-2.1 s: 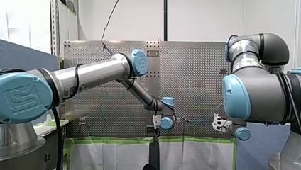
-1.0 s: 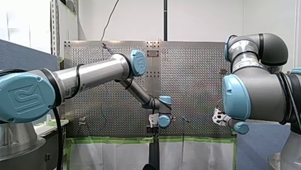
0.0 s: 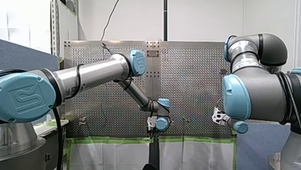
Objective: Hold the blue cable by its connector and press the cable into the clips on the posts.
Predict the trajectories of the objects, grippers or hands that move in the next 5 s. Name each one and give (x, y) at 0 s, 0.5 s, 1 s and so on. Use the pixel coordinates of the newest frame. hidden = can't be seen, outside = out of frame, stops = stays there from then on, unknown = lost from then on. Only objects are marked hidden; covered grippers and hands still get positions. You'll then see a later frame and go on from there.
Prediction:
blue cable: (148, 108) (148, 108) (148, 108) (148, 110) (148, 112) (147, 114) stops
robot's left gripper: (167, 119) (171, 122) (179, 126) (185, 123) (187, 123) (187, 123) (187, 123) (185, 123) (186, 117) (182, 107) (171, 104)

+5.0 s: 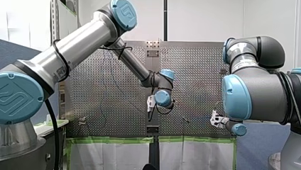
robot's left gripper: (171, 104) (164, 102) (158, 95) (150, 90) (146, 86) (143, 80) (136, 75) (131, 73) (126, 79) (124, 84) (126, 87)
robot's right gripper: (216, 118) (216, 118) (217, 118) (217, 118) (217, 119) (217, 120) (217, 120) (215, 112) (212, 104) (214, 98) (212, 100)

